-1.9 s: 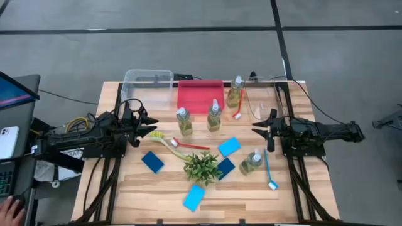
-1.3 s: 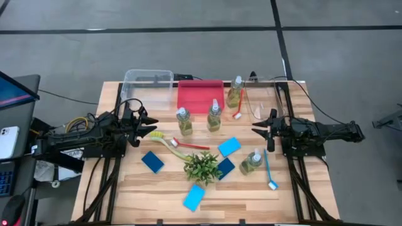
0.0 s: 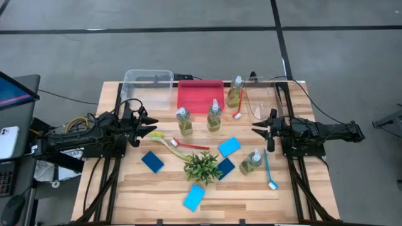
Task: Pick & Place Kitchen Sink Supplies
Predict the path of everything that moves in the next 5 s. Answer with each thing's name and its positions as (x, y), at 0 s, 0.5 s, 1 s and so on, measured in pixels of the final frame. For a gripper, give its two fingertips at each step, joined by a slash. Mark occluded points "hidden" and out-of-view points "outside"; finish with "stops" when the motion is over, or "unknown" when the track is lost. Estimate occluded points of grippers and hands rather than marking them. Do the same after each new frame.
robot's left gripper: (159, 121)/(157, 127) (159, 121)/(157, 127) (159, 121)/(157, 127) (159, 121)/(157, 127) (159, 121)/(157, 127) (159, 121)/(157, 127) (158, 121)/(157, 127) (150, 116)/(149, 123) (137, 112)/(136, 119) (132, 102)/(130, 108) (141, 103)/(139, 109)
robot's right gripper: (253, 128)/(254, 124) (253, 128)/(254, 124) (253, 128)/(254, 124) (253, 128)/(254, 124) (253, 128)/(254, 124) (253, 128)/(254, 124) (253, 128)/(254, 124) (253, 128)/(254, 124) (253, 125)/(254, 121) (260, 114)/(261, 110) (273, 105)/(274, 101)

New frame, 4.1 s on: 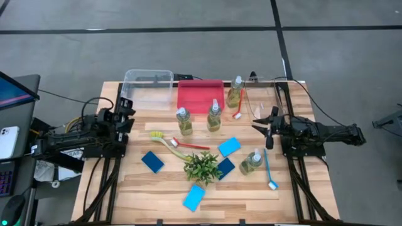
robot's left gripper: (136, 111)/(135, 118) (133, 101)/(130, 107) (145, 106)/(142, 113) (164, 131)/(160, 137) (169, 121)/(167, 127) (170, 119)/(169, 126) (173, 121)/(172, 128) stops
robot's right gripper: (253, 125)/(254, 121) (266, 109)/(267, 104) (275, 106)/(275, 101) (270, 132)/(268, 127) (270, 133)/(268, 128) (269, 134)/(267, 128) (265, 140)/(262, 135) (266, 146)/(264, 141) (266, 146)/(263, 141) (268, 142)/(265, 137) (270, 120)/(270, 115)

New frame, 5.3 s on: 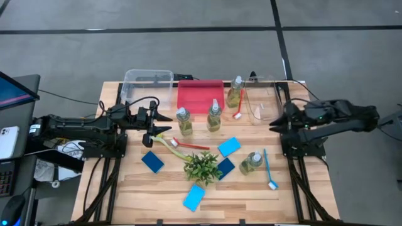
robot's left gripper: (173, 121)/(172, 127) (173, 121)/(172, 127) (172, 122)/(171, 129) (163, 126)/(162, 133) (165, 131)/(164, 137) (165, 134)/(164, 139) (164, 141)/(162, 146) stops
robot's right gripper: (267, 130)/(267, 126) (264, 135)/(264, 131) (264, 134)/(264, 131) (264, 134)/(264, 131) (264, 134)/(264, 131) (264, 134)/(264, 131) (264, 134)/(264, 131) (269, 134)/(269, 130) (273, 142)/(273, 138) (277, 162)/(277, 159) (281, 162)/(281, 159)

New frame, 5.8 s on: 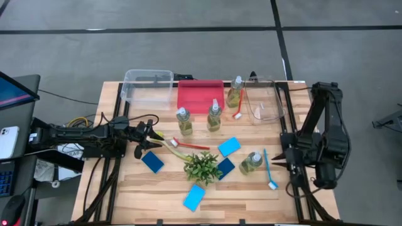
clear spray bottle: (251, 163) (251, 163) (251, 163) (250, 163) (250, 163) (250, 163) (250, 162) (249, 161) (250, 159) (249, 157) (244, 138)
robot's right gripper: (275, 164)/(274, 161) (270, 164)/(269, 160) (267, 166)/(267, 154) (262, 164)/(263, 152) (258, 160)/(260, 148) (252, 163)/(255, 151) (250, 161)/(254, 150) (249, 154)/(252, 148) (249, 153)/(252, 149) (249, 151)/(250, 146) (245, 127)/(247, 123)

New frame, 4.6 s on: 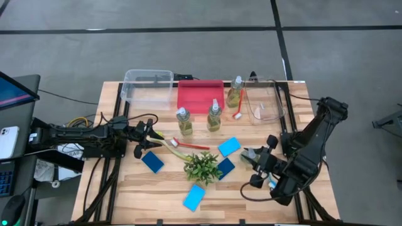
clear spray bottle: (249, 157) (243, 135) (232, 124) (215, 120) (199, 121) (188, 117) (186, 112) (187, 111) (188, 113) (189, 115) (189, 116)
robot's left gripper: (164, 140)/(162, 145) (164, 140)/(162, 145) (164, 140)/(162, 145) (164, 140)/(162, 145) (164, 139)/(162, 145) (164, 139)/(162, 145) (164, 139)/(162, 145) (164, 139)/(162, 145) (164, 138)/(162, 144) (159, 132)/(156, 138) (158, 131)/(155, 137)
robot's right gripper: (248, 148)/(250, 144) (244, 124)/(247, 120) (236, 110)/(238, 105) (223, 103)/(224, 98) (206, 104)/(207, 98) (196, 97)/(196, 92) (197, 90)/(197, 85) (196, 91)/(197, 85) (196, 93)/(197, 87) stops

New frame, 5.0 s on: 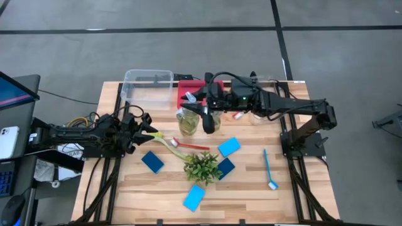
clear spray bottle: (189, 116) (189, 116) (190, 116) (190, 117) (190, 117) (190, 117) (189, 118) (184, 124) (186, 124) (190, 127) (190, 127)
robot's left gripper: (158, 131)/(155, 137) (160, 128)/(157, 134) (163, 121)/(160, 131) (163, 121)/(160, 131) (163, 122)/(159, 134) (164, 121)/(158, 135) (159, 117)/(152, 133) (168, 114)/(163, 130) (183, 113)/(176, 130) (193, 114)/(186, 131) (193, 114)/(185, 131)
robot's right gripper: (196, 96)/(196, 90) (196, 96)/(196, 90) (196, 96)/(196, 91) (196, 96)/(196, 91) (196, 97)/(196, 92) (196, 97)/(196, 92) (196, 97)/(196, 92) (189, 104)/(190, 98) (190, 109)/(190, 104) stops

